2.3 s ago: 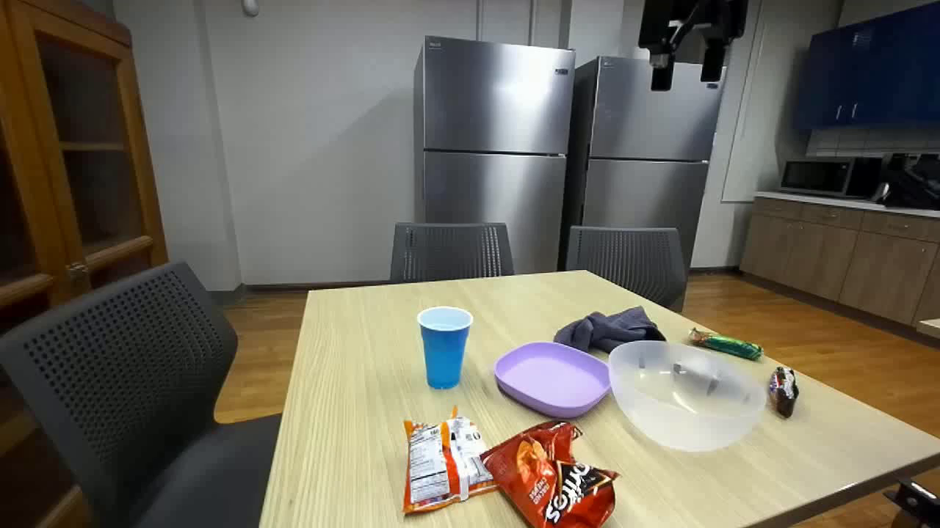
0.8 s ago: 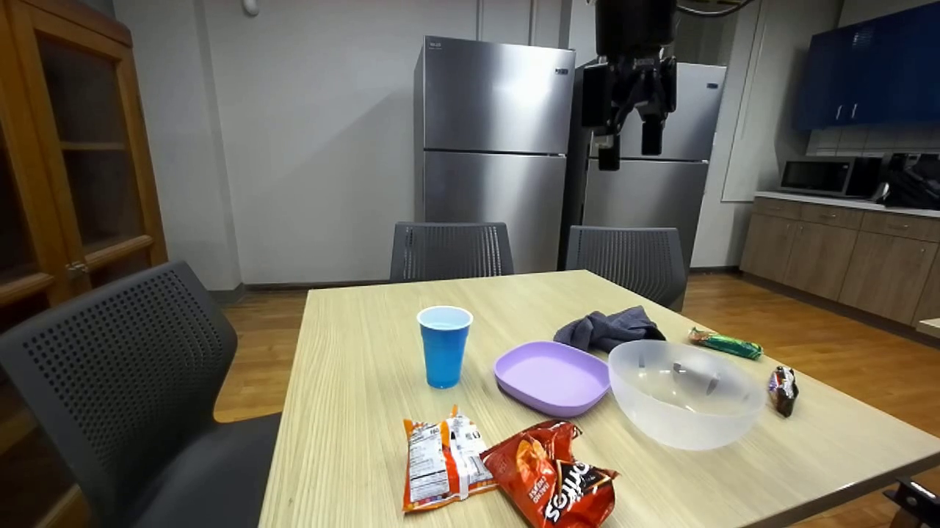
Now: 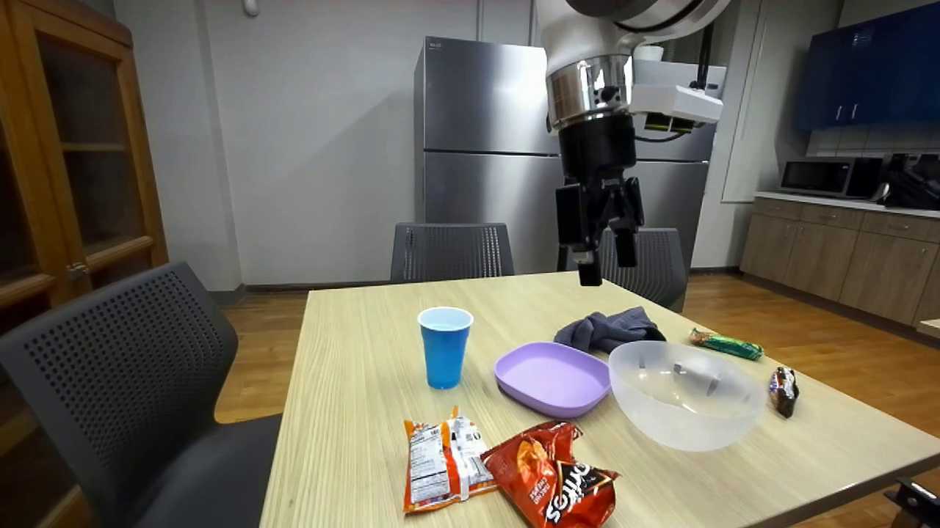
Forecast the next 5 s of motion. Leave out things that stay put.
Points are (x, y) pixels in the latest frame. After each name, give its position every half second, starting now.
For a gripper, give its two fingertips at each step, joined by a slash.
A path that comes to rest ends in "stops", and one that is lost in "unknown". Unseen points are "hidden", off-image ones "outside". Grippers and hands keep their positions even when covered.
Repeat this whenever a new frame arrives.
gripper: (624, 266)/(594, 284) (623, 280)/(596, 298) (623, 280)/(596, 298) (623, 283)/(597, 302) (607, 322)/(592, 345) (601, 358)/(591, 388) (606, 385)/(598, 419) (604, 406)/(596, 443) (582, 404)/(570, 441) (562, 406)/(547, 443) (558, 419)/(542, 457)

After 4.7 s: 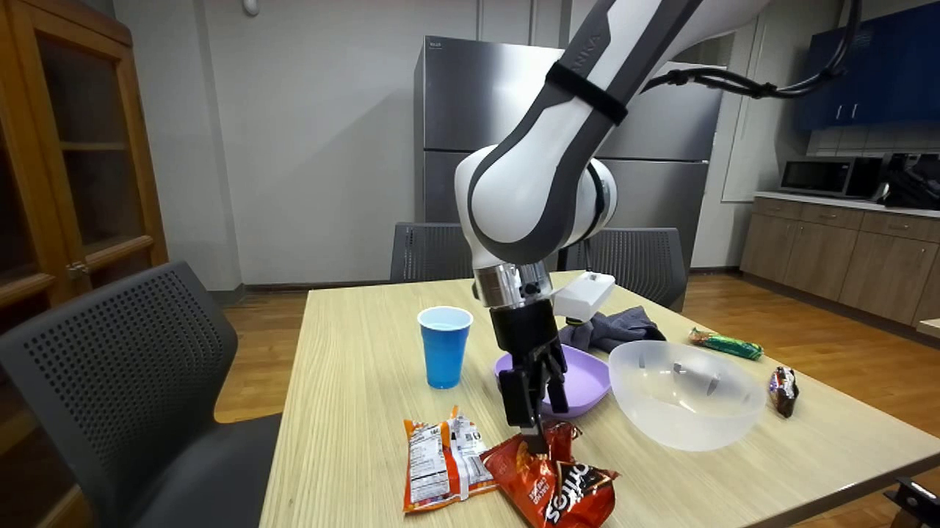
red Doritos bag: (551, 477) (553, 479) (556, 480) (553, 478) (554, 463) (564, 412) (585, 360) (610, 329) (636, 325) (663, 328) (666, 361)
gripper: (558, 412)/(542, 450) (559, 423)/(543, 461) (560, 433)/(552, 455) (557, 435)/(557, 435) (556, 421)/(556, 422) (562, 347)/(562, 347) (580, 300)/(580, 301) (611, 273)/(611, 273) (653, 264)/(653, 264) (681, 273)/(681, 273) (677, 290)/(677, 290)

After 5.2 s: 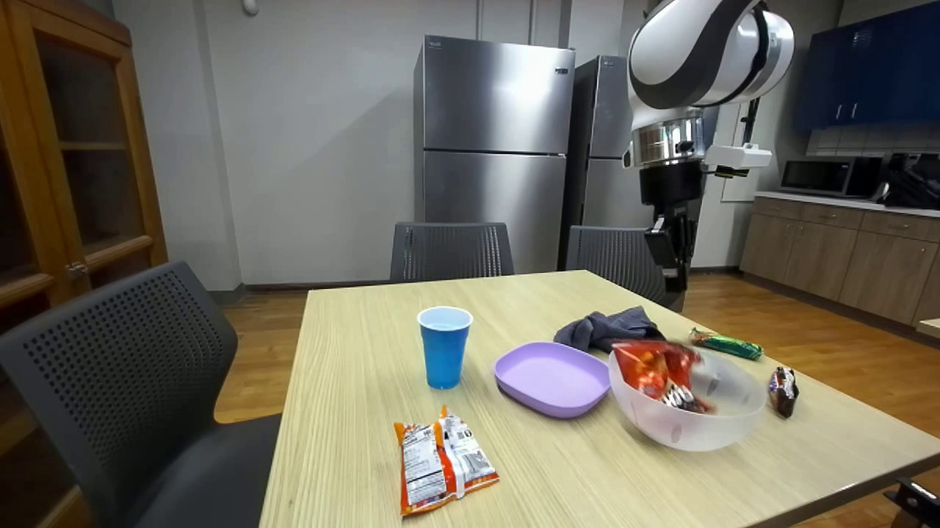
gripper: (678, 290)/(675, 292) (686, 278)/(670, 288) (733, 276)/(704, 287) (744, 278)/(713, 289) (744, 278)/(713, 289) (747, 284)/(707, 293) (760, 306)/(711, 311) (756, 325)/(701, 326) (756, 341)/(701, 343) (764, 356)/(709, 359) (765, 361)/(710, 365)

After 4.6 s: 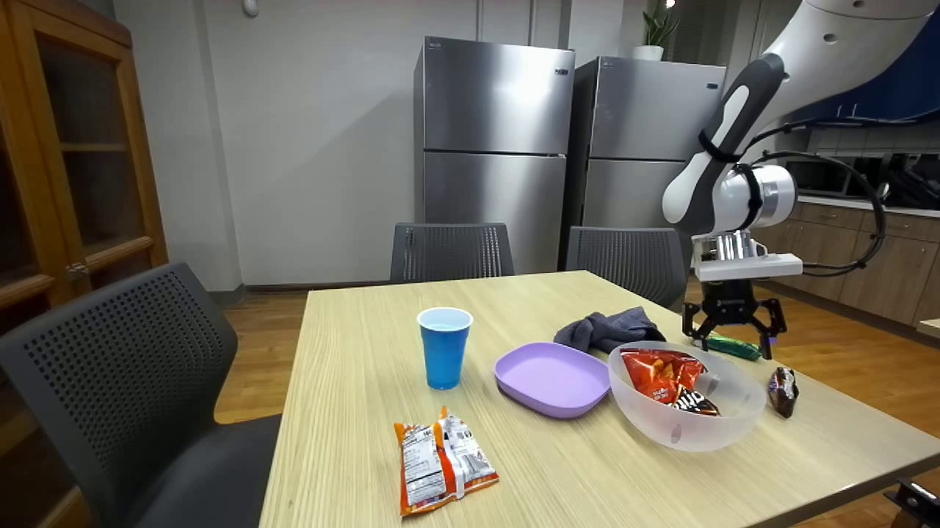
white snack packet: (709, 375) (709, 375) (709, 375) (713, 375) (721, 374) (723, 347) (720, 306) (712, 296) (710, 308) (720, 329) (726, 348)
gripper: (765, 358)/(709, 360) (765, 362)/(710, 366) (761, 366)/(711, 370) (745, 373)/(725, 375) (737, 373)/(736, 373) (735, 343)/(735, 343) (740, 305)/(739, 305) (730, 294)/(730, 294) (726, 304)/(726, 305) (738, 325)/(738, 326) (742, 343)/(742, 343)

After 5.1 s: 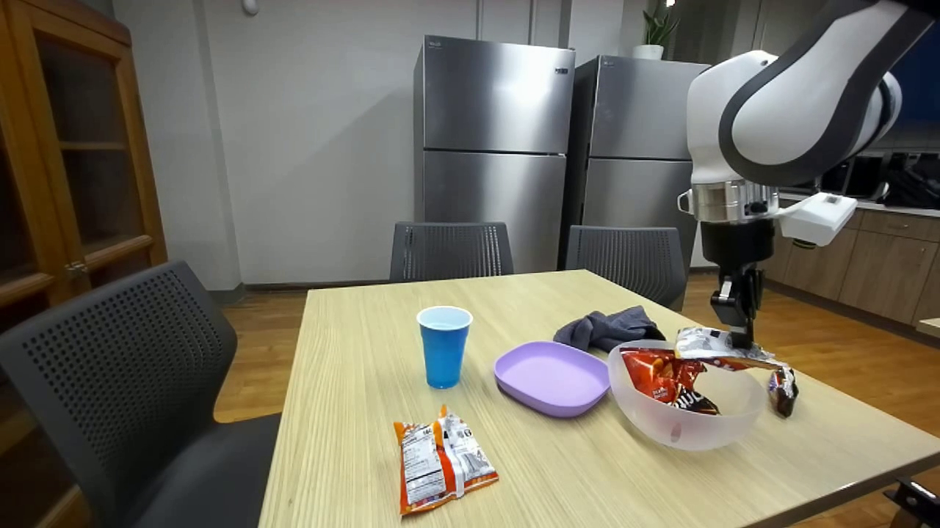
white snack packet: (727, 352) (720, 366) (712, 386) stops
gripper: (742, 346)/(742, 346) (743, 343)/(739, 351) (749, 325)/(734, 348) (774, 306)/(741, 325) (775, 303)/(732, 314) (768, 305)/(722, 314) (754, 312)/(708, 318) (754, 315)/(705, 319) (756, 318)/(711, 324) (751, 318)/(718, 331) (747, 318)/(717, 331)

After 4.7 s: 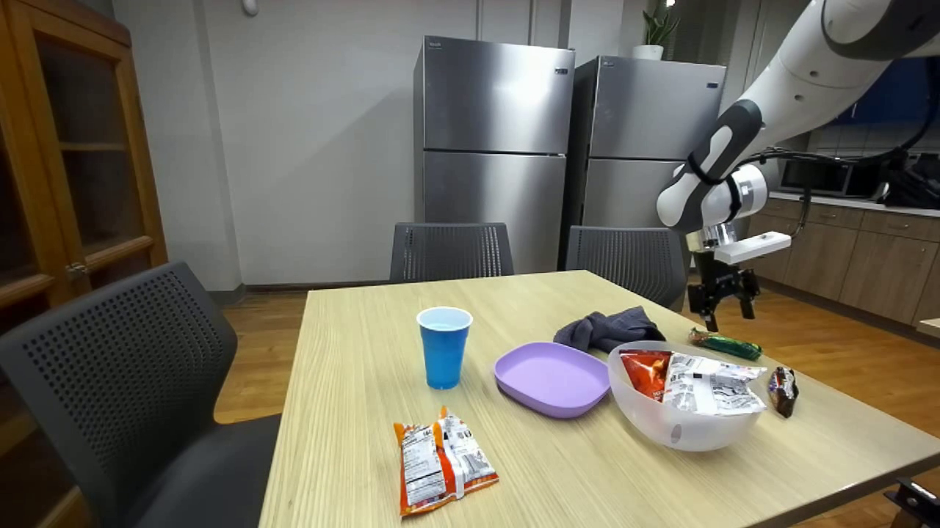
green granola bar: (726, 345) (726, 345) (726, 345) (726, 345) (726, 345) (726, 345) (726, 342) (727, 334) (711, 320) (691, 304) (659, 297)
gripper: (748, 318)/(717, 332) (748, 318)/(717, 331) (740, 323)/(712, 336) (731, 335)/(711, 349) (730, 334)/(718, 349) (734, 333)/(726, 349) (732, 344)/(729, 352) (732, 339)/(729, 345) (721, 318)/(717, 323) (700, 306)/(696, 310) (667, 301)/(662, 306)

